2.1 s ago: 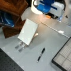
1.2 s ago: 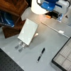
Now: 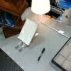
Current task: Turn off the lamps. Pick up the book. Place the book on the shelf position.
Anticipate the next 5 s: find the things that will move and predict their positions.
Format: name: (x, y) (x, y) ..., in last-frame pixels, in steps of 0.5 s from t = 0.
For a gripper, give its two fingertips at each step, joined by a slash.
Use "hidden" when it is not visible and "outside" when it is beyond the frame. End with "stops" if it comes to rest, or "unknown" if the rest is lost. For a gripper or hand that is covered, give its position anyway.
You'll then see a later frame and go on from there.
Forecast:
gripper: (63, 9)/outside (66, 10)/outside (67, 12)/outside (65, 15)/outside (65, 19)/outside (65, 20)/outside (65, 20)/outside (68, 22)/(69, 23) (68, 23)/(68, 23) (65, 27)/(65, 27) (63, 30)/(63, 30)

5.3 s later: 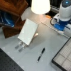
gripper: (63, 31)/(63, 31) (63, 32)/(63, 32) (62, 33)/(62, 33) (62, 33)/(62, 33) (63, 34)/(63, 34) (65, 34)/(65, 34) (65, 32)/(65, 32) (66, 28)/(66, 28) (66, 24)/(66, 24) (67, 22)/(67, 22) (66, 20)/(68, 21)

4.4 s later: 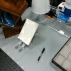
gripper: (66, 22)/(66, 22) (66, 21)/(68, 21) (64, 19)/(70, 22) (61, 15)/(70, 20) (59, 14)/(69, 19) (54, 13)/(64, 17) (45, 10)/(56, 15) (37, 9)/(48, 15) (31, 14)/(41, 20) (29, 21)/(38, 27) (32, 26)/(40, 33)

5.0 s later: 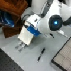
white book: (28, 31) (28, 31) (28, 31) (28, 31) (28, 31) (28, 31) (28, 31) (28, 31) (27, 31) (27, 31) (27, 28)
gripper: (32, 26)/(40, 33) (32, 26)/(40, 32) (34, 26)/(42, 32) (34, 25)/(41, 30) (34, 25)/(40, 29) (32, 25)/(38, 29) (32, 25)/(38, 30) (33, 26)/(37, 29) (34, 27)/(35, 28) (34, 27)/(35, 27) (33, 24)/(34, 24)

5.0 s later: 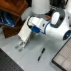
white book: (27, 28) (28, 25) (28, 22) (27, 17) (27, 12) (26, 7) (23, 2) (20, 1) (19, 0) (19, 0) (20, 1)
gripper: (33, 24)/(34, 24) (32, 21)/(32, 21) (35, 17)/(35, 17) (36, 13)/(36, 13) (34, 5)/(35, 5) outside outside outside outside outside outside

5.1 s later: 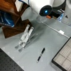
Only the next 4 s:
white book: (21, 1) (21, 2) (21, 3) (21, 3) stops
gripper: outside outside outside outside outside outside/(40, 4) (38, 1)/(48, 8) (40, 9)/(50, 15) (39, 12)/(49, 17)

